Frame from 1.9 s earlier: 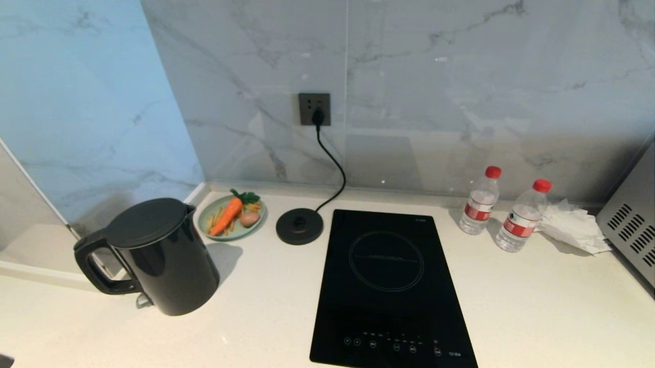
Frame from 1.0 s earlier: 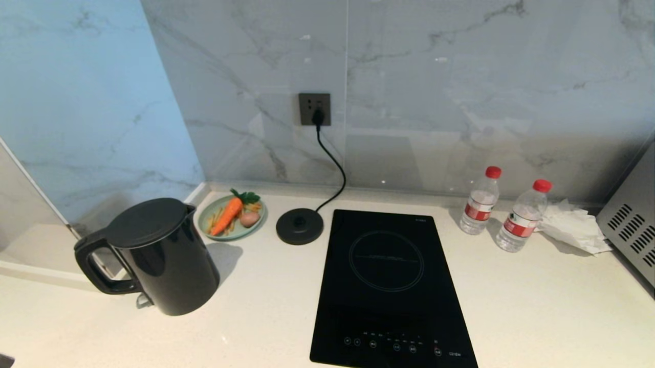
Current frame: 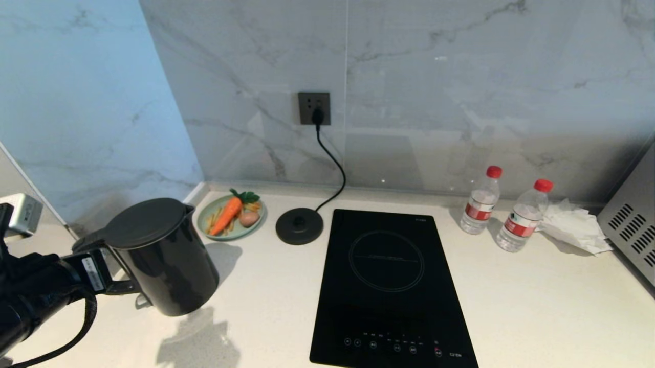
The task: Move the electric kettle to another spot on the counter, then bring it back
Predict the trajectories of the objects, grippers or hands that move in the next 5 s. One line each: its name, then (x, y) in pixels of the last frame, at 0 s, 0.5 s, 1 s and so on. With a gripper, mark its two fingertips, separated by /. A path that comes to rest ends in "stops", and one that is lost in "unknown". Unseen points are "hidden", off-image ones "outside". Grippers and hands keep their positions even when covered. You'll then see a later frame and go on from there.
robot's left gripper: (102, 247)/(104, 246) (98, 272)/(100, 271) (105, 262)/(125, 257) (70, 275)/(118, 261) (65, 273)/(121, 256) (62, 267)/(119, 249) (68, 269)/(122, 251) (53, 261)/(109, 241) (56, 261)/(110, 240) (63, 250)/(116, 230) (64, 240)/(115, 221)

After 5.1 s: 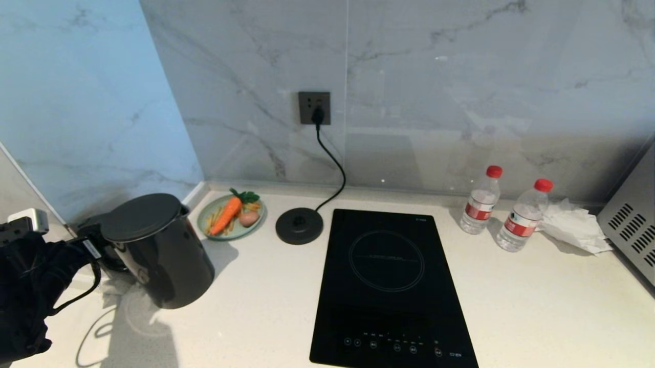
black electric kettle: (152, 248) (142, 248) (139, 247) (145, 252) (150, 260) (162, 263) (174, 260) (181, 258) (183, 260) (185, 261) (188, 262)
robot's left gripper: (66, 240)/(114, 222) (81, 237)/(100, 230) (80, 234)/(95, 229) (84, 245)/(98, 240) (85, 253)/(99, 246) (97, 251)/(110, 245) (111, 232)/(125, 226) (119, 234)/(133, 229) (122, 240)/(136, 235) (126, 242)/(139, 237) (121, 247)/(144, 239)

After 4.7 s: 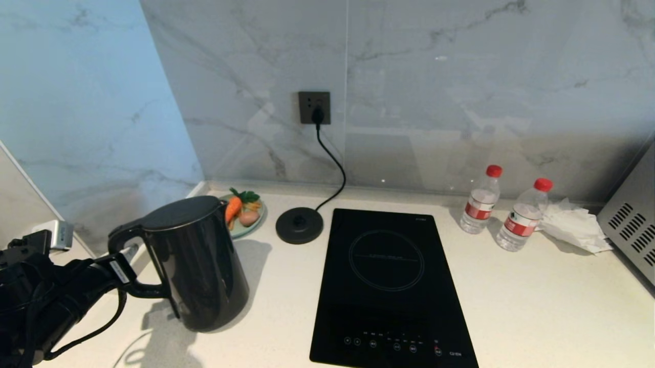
black electric kettle: (186, 262) (190, 263) (193, 263) (195, 256) (195, 245) stops
robot's left gripper: (125, 244)/(139, 240) (115, 249)/(148, 238) (114, 247)/(155, 232) (121, 226)/(159, 213) (114, 236)/(154, 222) (101, 232)/(144, 219) (90, 229)/(137, 219) (95, 235)/(143, 226) (107, 233)/(153, 226) (114, 230)/(158, 223) (123, 227)/(167, 220)

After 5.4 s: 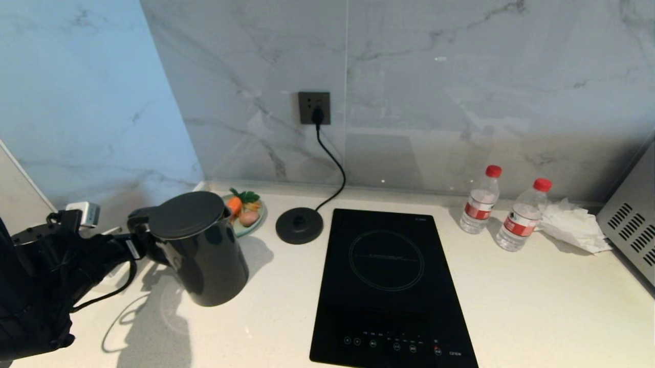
black electric kettle: (194, 246) (194, 245) (193, 243) (192, 242) (196, 238) (203, 229) (212, 221) (231, 212) (251, 209) (270, 212) (280, 210)
robot's left gripper: (125, 224)/(169, 218) (126, 222)/(170, 215) (137, 219)/(162, 215) (144, 219)/(154, 217) (142, 212)/(152, 210) (150, 200)/(161, 198) (161, 188)/(172, 187) (178, 172)/(189, 170) (202, 177)/(212, 175) (220, 180)/(231, 178) (232, 181)/(242, 179)

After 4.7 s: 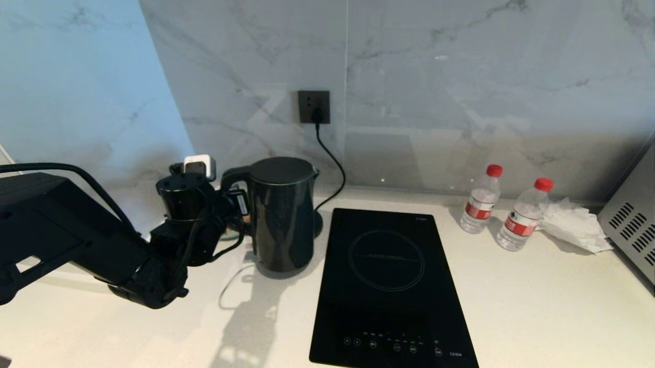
black electric kettle: (275, 212) (282, 209) (289, 203) (296, 200) (304, 197) (307, 191) (310, 185) (312, 180) (308, 179) (304, 179) (298, 179)
robot's left gripper: (226, 181)/(237, 179) (235, 180)/(245, 178) (242, 174)/(252, 171) (251, 171)/(261, 169) (259, 167)/(269, 164) (267, 161)/(276, 159) (269, 158)/(278, 155) (270, 154)/(278, 151) (266, 153)/(275, 150) (265, 154)/(273, 152) (258, 152)/(266, 149)

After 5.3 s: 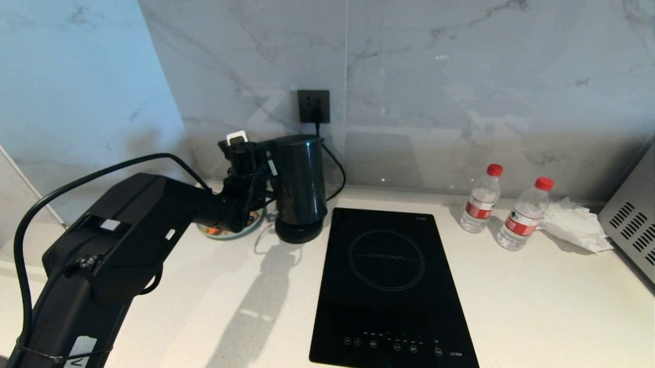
black electric kettle: (294, 179) (290, 180) (287, 182) (287, 183) (287, 185) (288, 187) (291, 190) (295, 190) (297, 193) (294, 192) (291, 192)
robot's left gripper: (254, 154)/(263, 151) (252, 159)/(260, 156) (247, 159)/(255, 156) (246, 163)/(254, 160) (247, 171)/(256, 168) (248, 173)/(257, 170) (249, 174)/(257, 171) (257, 179)/(266, 176) (257, 180)/(266, 177) (257, 174)/(266, 171) (250, 170)/(259, 168)

